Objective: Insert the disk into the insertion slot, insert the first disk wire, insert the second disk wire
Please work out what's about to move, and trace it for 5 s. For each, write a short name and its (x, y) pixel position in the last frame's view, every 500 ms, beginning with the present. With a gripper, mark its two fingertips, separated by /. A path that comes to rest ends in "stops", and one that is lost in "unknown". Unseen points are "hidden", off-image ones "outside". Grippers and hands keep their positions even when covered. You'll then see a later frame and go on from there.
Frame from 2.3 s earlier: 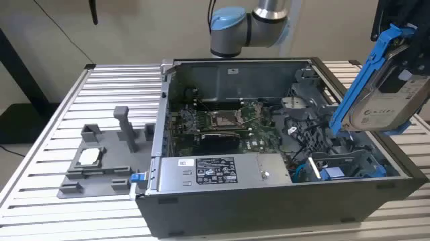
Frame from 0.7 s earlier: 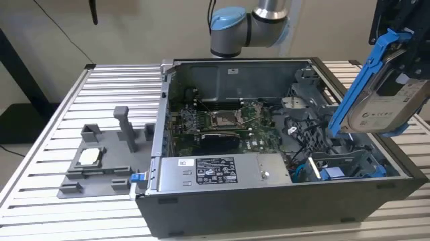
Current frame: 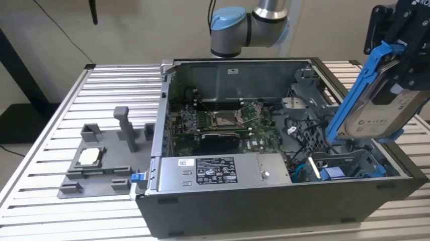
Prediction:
hard disk in blue caddy: (388, 96) (384, 102) (382, 106) (380, 110) (377, 114) (374, 119) (370, 123) (367, 127) (365, 130) (363, 132) (361, 134)
gripper: (369, 92)/(379, 103) (366, 97)/(377, 107) (364, 101)/(375, 112) (363, 106)/(373, 116) (362, 110)/(372, 121) (359, 114)/(369, 125) (357, 119)/(366, 129) (354, 122)/(364, 133) (352, 124)/(362, 135) (351, 125)/(360, 136) (349, 127)/(358, 138)

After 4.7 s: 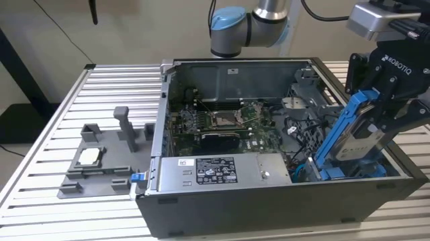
hard disk in blue caddy: (362, 133) (360, 135) (358, 137) (357, 139) (354, 142) (352, 145) (348, 151) (342, 161) (336, 172) (334, 176) (334, 176)
gripper: (350, 126)/(359, 137) (348, 128)/(356, 139) (345, 130)/(353, 140) (343, 131)/(351, 141) (340, 134)/(348, 145) (338, 137)/(345, 148) (338, 137)/(346, 148) (337, 135)/(347, 149) (340, 128)/(352, 145) (343, 122)/(356, 140) (345, 122)/(359, 139)

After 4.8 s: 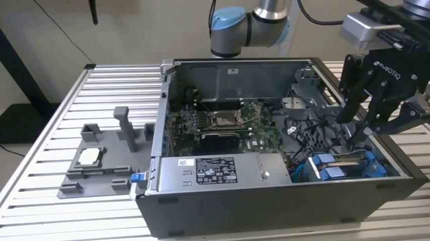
gripper: (343, 122)/(356, 140) (350, 121)/(364, 137) (354, 116)/(368, 132) (354, 116)/(369, 132) (354, 118)/(369, 133) (355, 119)/(370, 134) (355, 119)/(371, 134) (355, 120)/(370, 134) (358, 123)/(366, 131) stops

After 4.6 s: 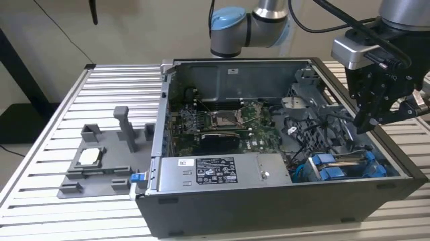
gripper: (360, 125)/(364, 129) (360, 125)/(364, 129) (360, 125)/(364, 129) (359, 126)/(363, 130) (356, 127)/(360, 131) (353, 129)/(357, 133) (351, 131)/(355, 135) (351, 133)/(354, 137) (351, 135)/(355, 139) (354, 136)/(358, 140) (355, 137)/(359, 141)

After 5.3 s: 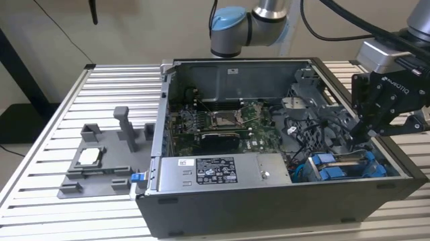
gripper: (356, 137)/(360, 141) (356, 137)/(360, 141) (356, 137)/(360, 141) (356, 139)/(359, 143) (356, 141)/(359, 145) (355, 142)/(358, 146) (356, 144)/(359, 148) (356, 147)/(359, 151) stops

